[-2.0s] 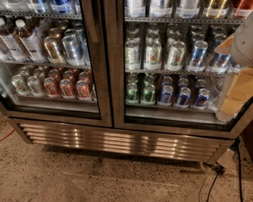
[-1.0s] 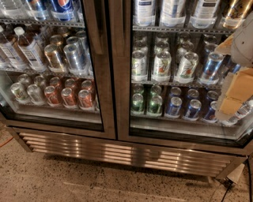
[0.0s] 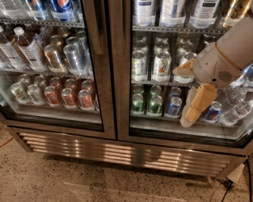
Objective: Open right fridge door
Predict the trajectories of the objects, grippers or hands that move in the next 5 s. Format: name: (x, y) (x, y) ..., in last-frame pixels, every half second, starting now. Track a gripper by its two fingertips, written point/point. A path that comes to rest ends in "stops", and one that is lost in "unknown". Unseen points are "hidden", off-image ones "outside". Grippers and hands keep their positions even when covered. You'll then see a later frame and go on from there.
robot gripper: (174, 71)/(185, 125) (166, 72)/(178, 124) (165, 73)/(178, 125) (162, 71)/(176, 124) (167, 70)/(172, 125) (173, 66)/(167, 124) (170, 68)/(171, 123) (163, 75)/(177, 126) (160, 79)/(177, 127) (162, 79)/(175, 128) (166, 78)/(168, 129)

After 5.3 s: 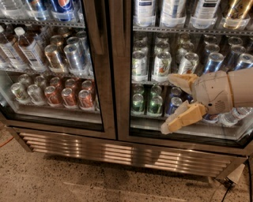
steel-framed glass fridge door: (183, 74) (183, 74) (183, 74) (183, 74) (183, 74) (183, 74) (183, 74) (183, 74) (188, 77) (194, 82) (197, 87)
robot gripper: (169, 77)/(164, 131) (166, 79)/(166, 131) (158, 82)/(171, 132) (157, 79)/(170, 134) (156, 75)/(169, 132) (152, 64)/(166, 127) (150, 57)/(165, 125) (149, 57)/(165, 121) (147, 51)/(162, 118) (145, 42)/(159, 117) (143, 40)/(157, 117)

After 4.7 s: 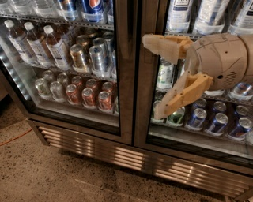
steel-framed glass fridge door: (196, 83) (197, 89) (193, 89) (187, 86) (181, 84) (188, 85) (196, 86) (202, 88) (202, 88) (194, 87) (184, 82)
robot gripper: (144, 39)/(157, 117) (142, 41)/(157, 117) (141, 42)/(155, 114) (140, 42)/(153, 110) (140, 42)/(151, 105) (142, 39)/(148, 104) (145, 36)/(145, 103) (150, 35)/(144, 99) (150, 35)/(138, 92) (134, 50)/(131, 68) (132, 60)/(132, 65)

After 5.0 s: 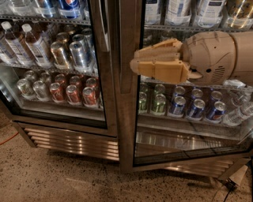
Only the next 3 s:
steel-framed glass fridge door: (184, 82) (166, 74) (144, 71) (144, 72) (145, 72) (141, 72) (128, 70)
robot gripper: (132, 60)/(132, 65) (131, 57)/(130, 61) (130, 56)/(130, 61) (132, 81)/(132, 85) (133, 105)/(133, 110) (135, 131)/(135, 136) (136, 159)/(136, 164)

